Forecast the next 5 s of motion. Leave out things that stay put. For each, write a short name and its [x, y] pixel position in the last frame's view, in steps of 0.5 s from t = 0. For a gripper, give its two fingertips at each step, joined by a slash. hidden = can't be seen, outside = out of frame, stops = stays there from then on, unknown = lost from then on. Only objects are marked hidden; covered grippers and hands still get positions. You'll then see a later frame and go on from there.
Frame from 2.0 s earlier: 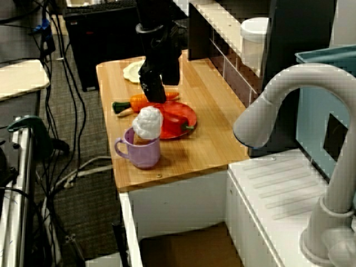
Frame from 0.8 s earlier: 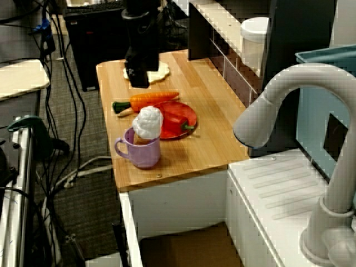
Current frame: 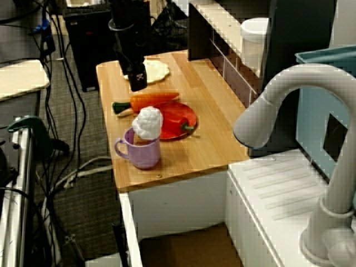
orange toy carrot: [146, 101] [146, 101] [146, 102] [146, 101] [145, 100] [146, 81] [144, 65] [136, 50] [133, 48] [142, 58] [145, 66]
red toy chili pepper: [170, 121] [170, 121] [167, 116] [162, 112] [157, 115] stops
red plate: [168, 120] [168, 120] [165, 116] [161, 117] [157, 124] stops
black robot gripper: [139, 89]/[133, 72] [142, 98]/[133, 83] [147, 109]/[136, 94] [147, 108]/[138, 95] [145, 106]/[140, 95] [146, 92]/[143, 79] [139, 76]/[139, 63] [131, 61]/[129, 50] [129, 57]/[127, 47] [139, 68]/[137, 56] [144, 76]/[142, 63]

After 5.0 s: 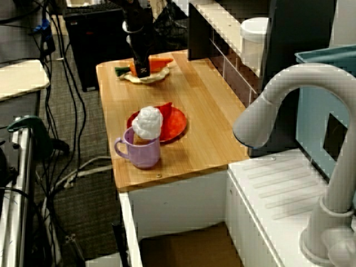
black robot gripper: [144, 76]/[142, 63] [147, 75]/[144, 59] [150, 77]/[152, 60] [152, 84]/[162, 68] [153, 92]/[174, 79] [145, 98]/[172, 89] [137, 105]/[171, 100] [139, 109]/[172, 104] [141, 113]/[174, 109] [143, 119]/[176, 115] [141, 122]/[175, 119]

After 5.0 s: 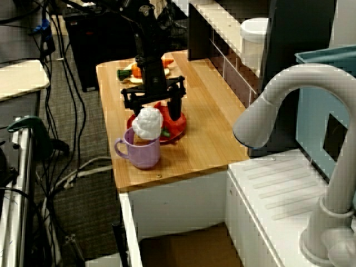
red toy chili pepper: [160, 119] [160, 119] [159, 119] [163, 107] [164, 92] [166, 84] [170, 74] [175, 64] [174, 56] [174, 57] [175, 62]
black robot gripper: [141, 122]/[175, 119] [141, 122]/[172, 119] [145, 123]/[167, 120] [148, 108]/[169, 103] [149, 96]/[169, 90] [149, 88]/[170, 83] [152, 78]/[174, 72] [157, 68]/[180, 62] [156, 62]/[180, 56] [155, 63]/[180, 56] [157, 67]/[180, 60]

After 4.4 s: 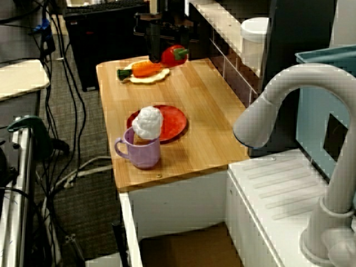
red toy chili pepper: [174, 56] [175, 61] [176, 66] [174, 66] [166, 62] [152, 60] [141, 54] [136, 46] [130, 45] [124, 50] [118, 55]
black robot gripper: [155, 62]/[180, 55] [157, 66]/[180, 59] [158, 70]/[180, 64] [157, 70]/[178, 62] [150, 67]/[167, 59] [141, 69]/[152, 57] [133, 63]/[140, 51] [131, 57]/[133, 45] [127, 56]/[126, 44] [123, 61]/[121, 49] [119, 67]/[115, 55]

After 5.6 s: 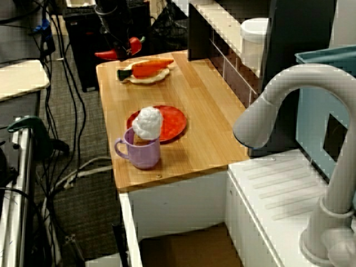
red toy chili pepper: [122, 50] [125, 46] [128, 47] [131, 48] [131, 55] [130, 62] [127, 60] stops
black robot gripper: [125, 59]/[119, 48] [129, 56]/[122, 45] [131, 57]/[125, 46] [135, 58]/[129, 47] [137, 61]/[131, 51] [139, 63]/[132, 54] [138, 65]/[130, 54] [137, 66]/[128, 53] [138, 64]/[127, 50] [136, 59]/[125, 47] [131, 55]/[121, 43]

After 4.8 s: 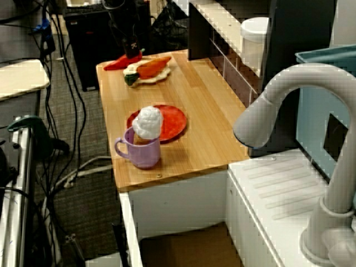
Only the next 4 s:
black robot gripper: [133, 57]/[122, 45] [128, 53]/[118, 40] [126, 51]/[116, 38] [128, 51]/[118, 38] [131, 53]/[121, 41] [131, 54]/[122, 42] [131, 56]/[122, 43] [133, 62]/[124, 49] [134, 62]/[126, 52]

